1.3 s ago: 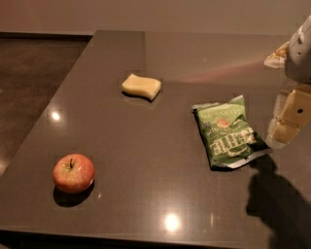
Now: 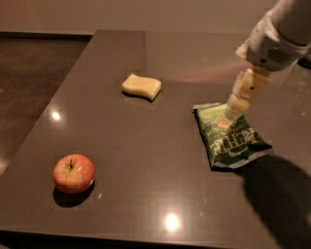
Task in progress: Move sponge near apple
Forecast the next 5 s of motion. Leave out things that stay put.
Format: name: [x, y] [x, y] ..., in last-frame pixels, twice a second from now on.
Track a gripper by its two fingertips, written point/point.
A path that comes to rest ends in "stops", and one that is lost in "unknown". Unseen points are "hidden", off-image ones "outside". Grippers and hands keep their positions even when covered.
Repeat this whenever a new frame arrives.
yellow sponge: [141, 87] [141, 87] [141, 87] [141, 87] [141, 87] [141, 87] [141, 87] [141, 86] [143, 87] [148, 93] [150, 104]
robot gripper: [231, 117]/[237, 53] [207, 104]/[218, 51] [189, 101]/[201, 54] [174, 102]/[186, 61] [160, 104]/[172, 67] [154, 106]/[164, 72] [149, 104]/[157, 80] [151, 100]/[156, 85] [155, 98]/[157, 88] [163, 104]/[162, 93] [166, 113]/[164, 102]

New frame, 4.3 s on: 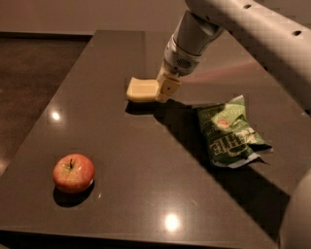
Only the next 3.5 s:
yellow sponge: [147, 90] [149, 100] [145, 111] [136, 124] [124, 140] [122, 143] [121, 146] [123, 149]
robot gripper: [161, 101]/[161, 90] [165, 110]/[163, 99] [163, 121]/[160, 109] [155, 133]/[152, 120] [145, 147]/[141, 134] [143, 151]/[139, 137] [141, 155]/[137, 141] [148, 169]/[132, 116]

